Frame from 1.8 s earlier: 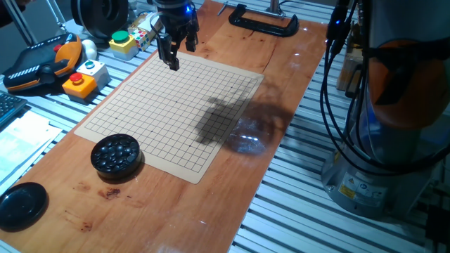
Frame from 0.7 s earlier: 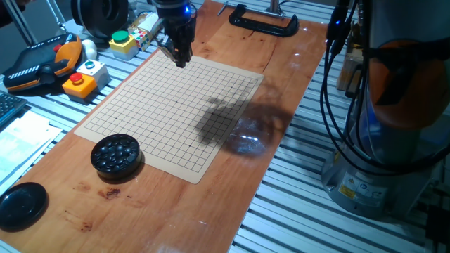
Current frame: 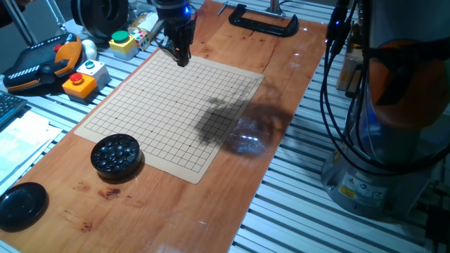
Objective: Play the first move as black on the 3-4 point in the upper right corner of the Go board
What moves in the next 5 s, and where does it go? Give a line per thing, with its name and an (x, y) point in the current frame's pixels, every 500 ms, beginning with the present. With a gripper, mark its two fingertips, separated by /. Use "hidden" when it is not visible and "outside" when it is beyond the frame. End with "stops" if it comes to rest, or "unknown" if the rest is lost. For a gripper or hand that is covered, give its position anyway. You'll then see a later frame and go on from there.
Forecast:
gripper: (183, 63)/(183, 63) (178, 72)/(178, 72) (175, 82)/(175, 82) (172, 86)/(172, 86) (167, 89)/(167, 89) (161, 96)/(161, 96) (161, 101)/(161, 101) (161, 101)/(161, 101) (161, 101)/(161, 101) (158, 104)/(158, 104) (148, 114)/(148, 114)

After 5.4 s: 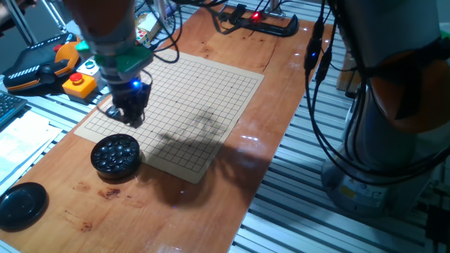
gripper: (133, 125)/(133, 125) (127, 134)/(127, 134) (123, 138)/(123, 138) (122, 138)/(122, 138) (122, 138)/(122, 138) (119, 140)/(119, 140) (108, 146)/(108, 146) (105, 149)/(105, 148) (103, 152)/(108, 148) stops

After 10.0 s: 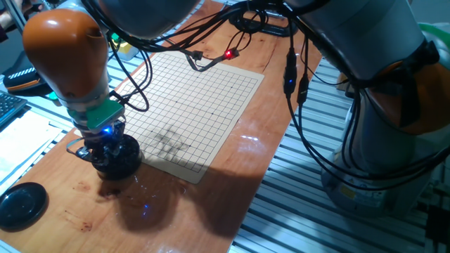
black Go stone: (112, 157) (112, 157) (112, 157) (112, 157) (112, 157) (112, 157) (111, 154) (110, 148) (115, 133) (124, 125) (129, 122)
gripper: (105, 159)/(111, 154) (106, 158)/(111, 155) (107, 159)/(111, 155) (107, 160)/(111, 156) (108, 158)/(109, 158) (109, 157)/(109, 157) (109, 153)/(109, 153) (109, 142)/(109, 142) (115, 127)/(116, 127) (126, 119)/(126, 119) (130, 118)/(130, 118)

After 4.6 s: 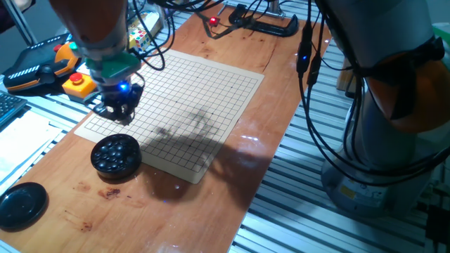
black Go stone: (126, 124) (130, 122) (130, 121) (131, 121) (135, 111) (143, 98) (148, 92) (151, 91) (152, 89) (151, 82) (151, 76)
gripper: (125, 120)/(126, 120) (130, 118)/(130, 118) (130, 118)/(130, 118) (130, 118)/(130, 118) (132, 107)/(132, 107) (141, 96)/(142, 96) (151, 87)/(151, 87) (151, 87)/(151, 87) (151, 87)/(151, 87) (148, 82)/(149, 82) (148, 74)/(149, 74)

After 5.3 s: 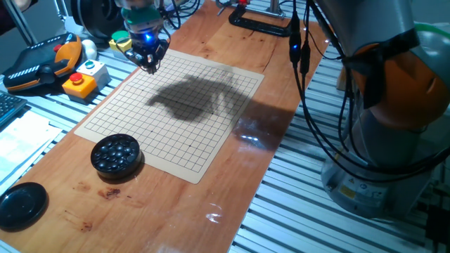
black Go stone: (152, 72) (155, 72) (154, 71) (154, 70) (155, 62) (158, 60) stops
gripper: (151, 70)/(151, 70) (153, 70)/(153, 70) (153, 70)/(153, 70) (153, 69)/(153, 69) (153, 57)/(154, 57) stops

